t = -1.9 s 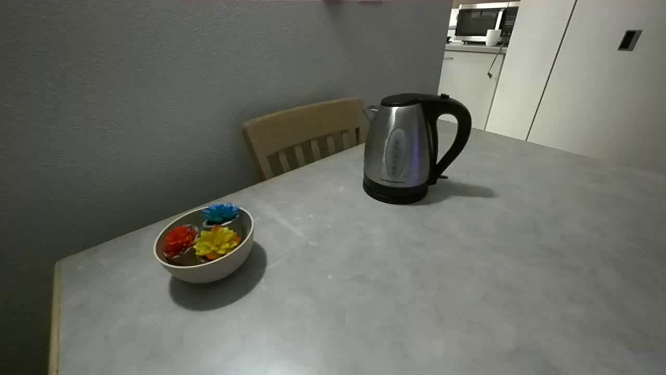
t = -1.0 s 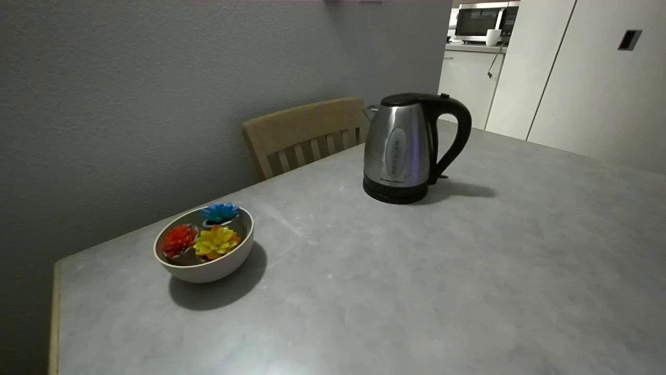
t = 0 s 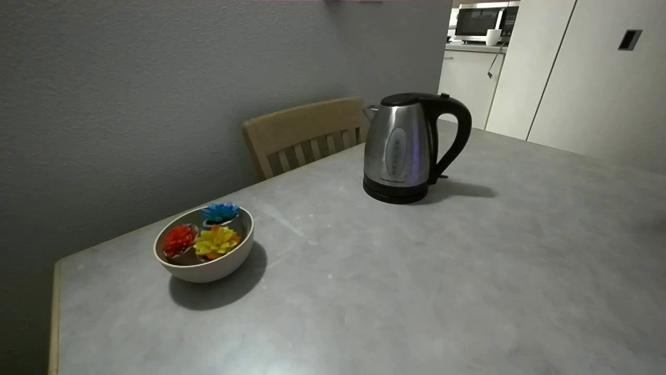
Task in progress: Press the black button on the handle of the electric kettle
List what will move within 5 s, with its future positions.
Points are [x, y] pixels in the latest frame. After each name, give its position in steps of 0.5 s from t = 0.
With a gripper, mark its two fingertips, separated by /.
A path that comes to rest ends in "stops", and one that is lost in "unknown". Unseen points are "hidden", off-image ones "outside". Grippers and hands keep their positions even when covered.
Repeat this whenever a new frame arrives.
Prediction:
gripper: outside outside [481, 1]/[480, 0] [480, 30]/[480, 30] [484, 48]/[484, 48] [471, 38]/[471, 38] [455, 52]/[455, 52] [449, 58]/[449, 58] [450, 57]/[450, 57] [449, 49]/[449, 49] [445, 56]/[445, 56]

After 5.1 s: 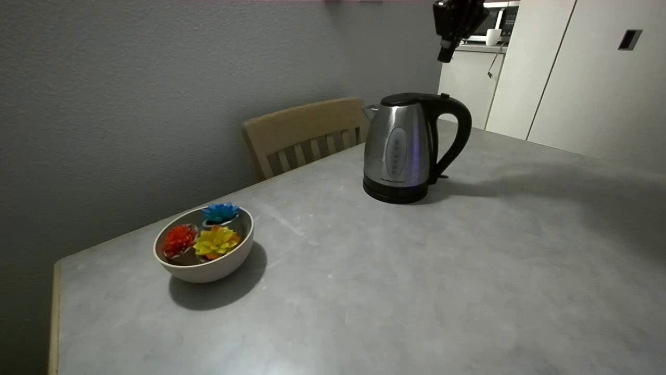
black kettle lid: [402, 100] [402, 100] [402, 100] [405, 92] [411, 81] stops
gripper: [443, 63]/[443, 63] [443, 78]/[443, 78] [444, 71]/[444, 71] [451, 99]/[451, 99] [450, 99]/[449, 99] [447, 94]/[447, 94] [444, 80]/[443, 80] [442, 76]/[442, 76] [442, 76]/[442, 76] [441, 70]/[440, 70] [448, 57]/[427, 59]

